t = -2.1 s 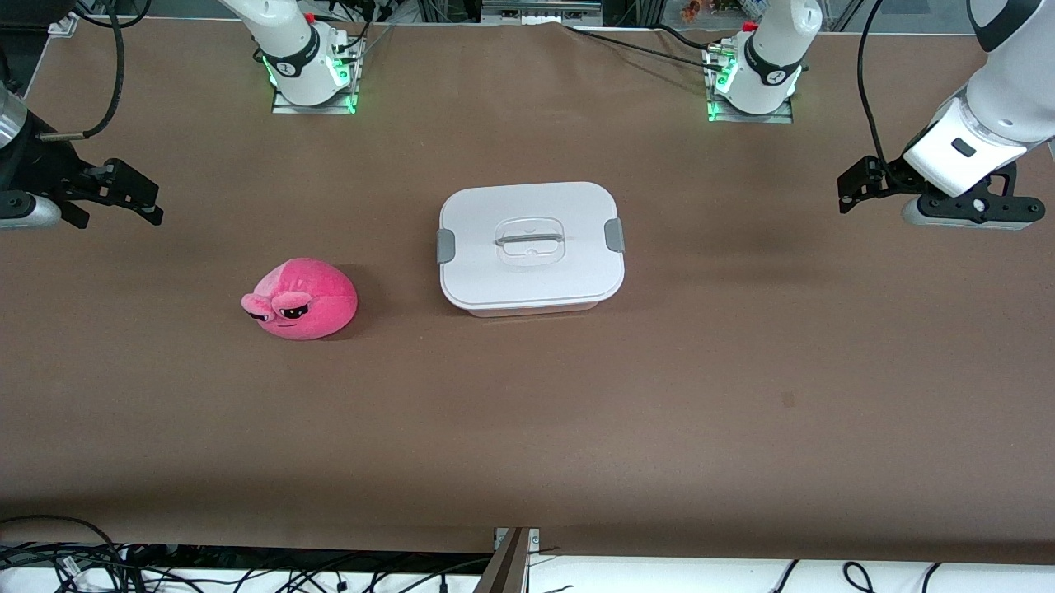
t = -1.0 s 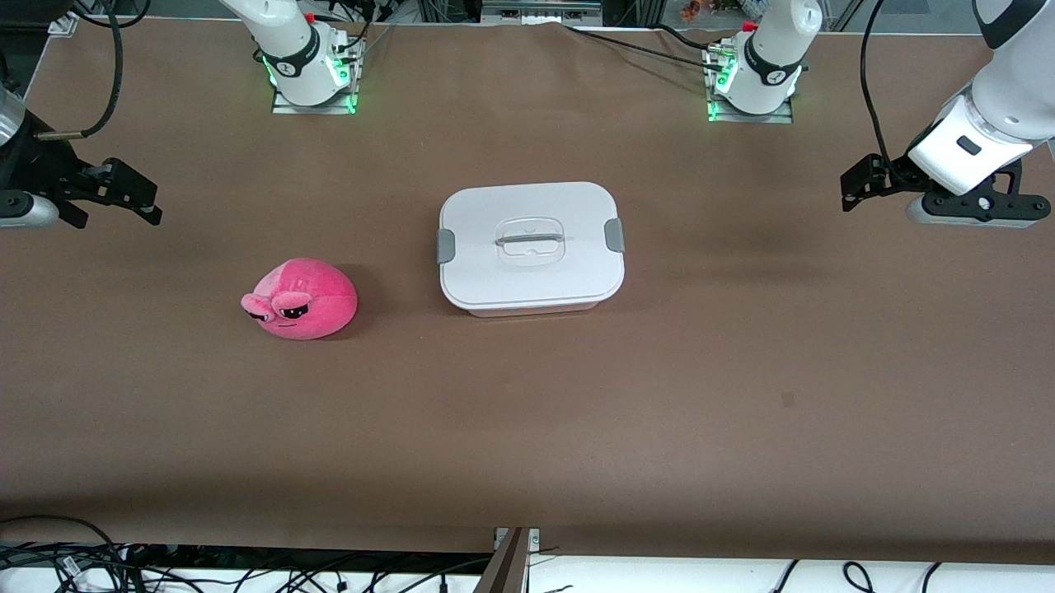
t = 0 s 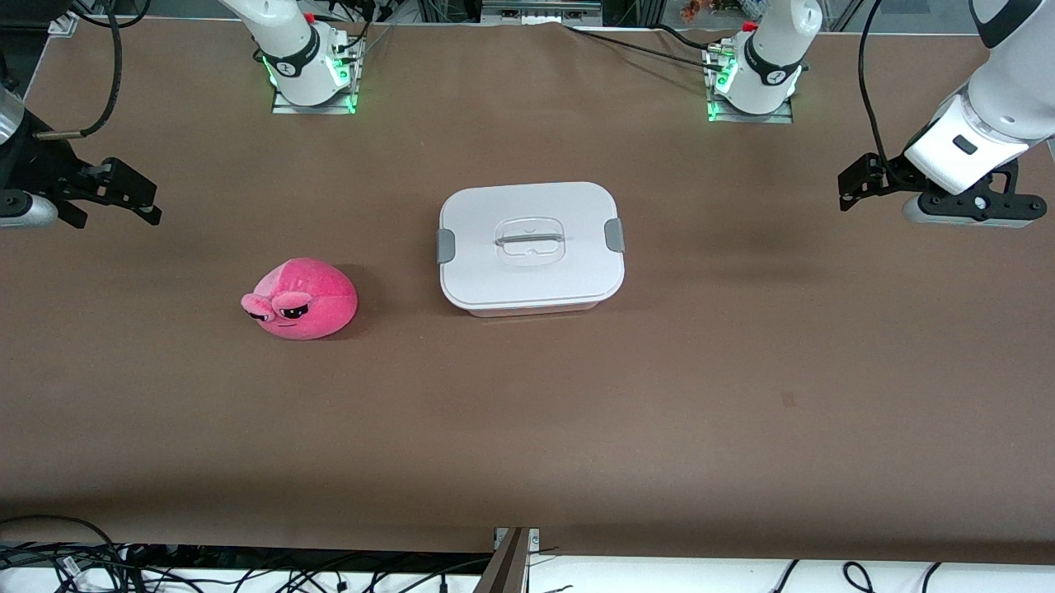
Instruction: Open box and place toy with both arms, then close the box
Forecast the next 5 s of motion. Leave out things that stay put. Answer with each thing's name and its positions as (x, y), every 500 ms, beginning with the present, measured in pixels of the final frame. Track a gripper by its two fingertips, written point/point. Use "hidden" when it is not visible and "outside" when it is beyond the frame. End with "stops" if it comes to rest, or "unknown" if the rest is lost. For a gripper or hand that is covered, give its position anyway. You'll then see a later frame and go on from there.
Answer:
pink plush toy: (302, 298) (302, 298) (302, 298) (302, 298) (302, 298) (302, 298) (302, 298) (302, 298) (303, 296) (305, 295) (364, 263)
white box lid with grey clips: (531, 245) (531, 245) (531, 245) (531, 245) (531, 245) (531, 245) (531, 246) (543, 244) (585, 233) (627, 222) (746, 233)
robot's left gripper: (848, 204)/(915, 207) (826, 197)/(894, 204) (749, 165)/(812, 182) (653, 152)/(705, 185) (533, 177)/(565, 218) (522, 218)/(537, 262) (529, 232)/(537, 263) (528, 242)/(529, 245) (530, 223)/(531, 226) (612, 210)/(614, 214) (756, 215)/(759, 219)
robot's right gripper: (86, 222)/(155, 219) (86, 222)/(154, 219) (85, 220)/(154, 218) (104, 203)/(171, 194) (129, 218)/(191, 207) (163, 239)/(220, 228) (250, 273)/(298, 262) (269, 299)/(314, 289) (286, 305)/(297, 302) (284, 297)/(287, 296) (349, 256)/(351, 253)

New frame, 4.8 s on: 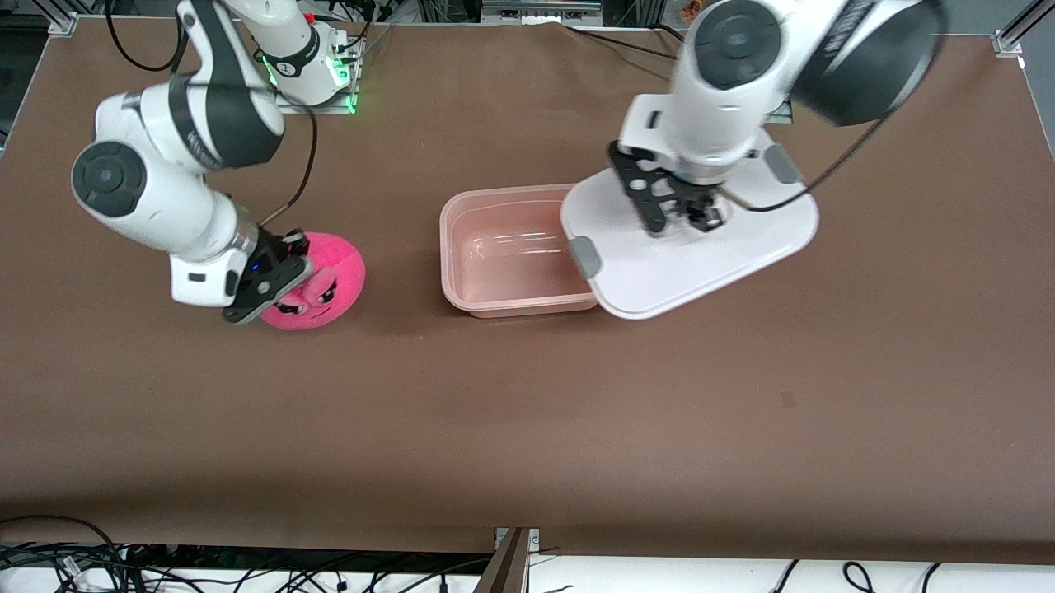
pink plush toy: (313, 280) (417, 245) (480, 216) (487, 228) (496, 256) (499, 260) (511, 263) (525, 264) (526, 264) hidden hidden
white box lid with grey clips: (689, 226) (805, 240) (808, 239) (806, 236) (804, 236) (804, 236) (804, 236) (799, 234) (742, 235) (632, 242) (529, 249)
robot's left gripper: (686, 210)/(688, 214) (802, 222)/(804, 227) (806, 220)/(808, 225) (803, 219)/(805, 223) (802, 218)/(804, 223) (802, 218)/(804, 223) (802, 218)/(804, 222) (799, 217)/(801, 221) (756, 215)/(757, 219) (599, 236)/(599, 240) (527, 244)/(528, 248)
robot's right gripper: (297, 278)/(301, 276) (422, 222)/(424, 218) (491, 199)/(491, 195) (499, 222)/(499, 219) (505, 242)/(505, 239) (503, 251)/(503, 247) (525, 273)/(527, 257) (529, 284)/(545, 242) (373, 286)/(415, 241) (193, 221)/(261, 189) (124, 197)/(191, 182)

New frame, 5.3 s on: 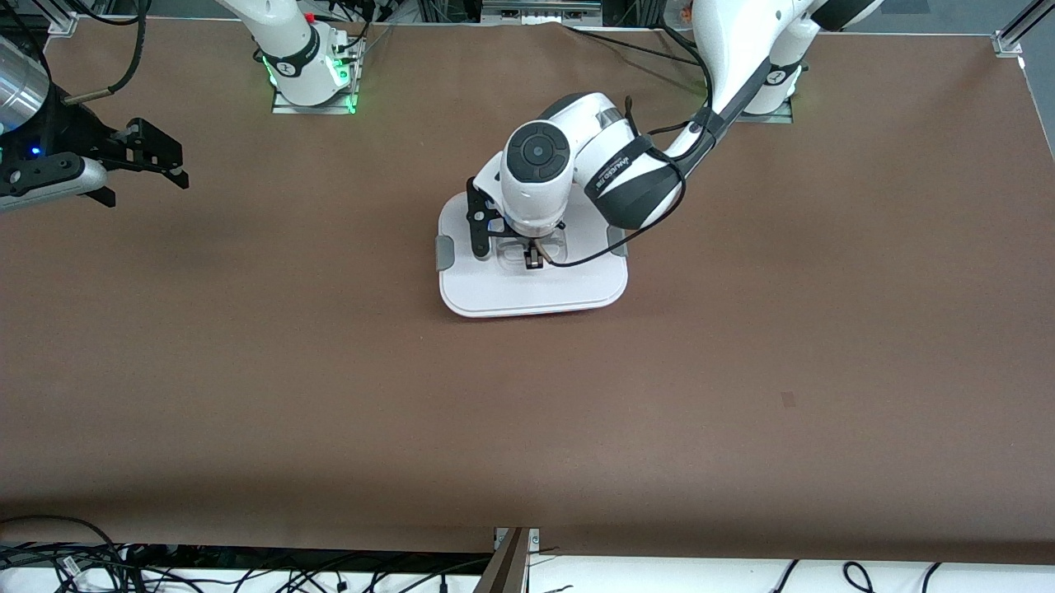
robot's left gripper: (529, 247)/(530, 250) (528, 245)/(529, 248) (529, 245)/(529, 248) (530, 244)/(530, 248) (526, 245)/(526, 249) (526, 242)/(527, 245) (525, 241)/(526, 244) (530, 244)/(530, 247) (540, 222)/(547, 251) (664, 209)/(706, 254) (824, 226)/(894, 244)

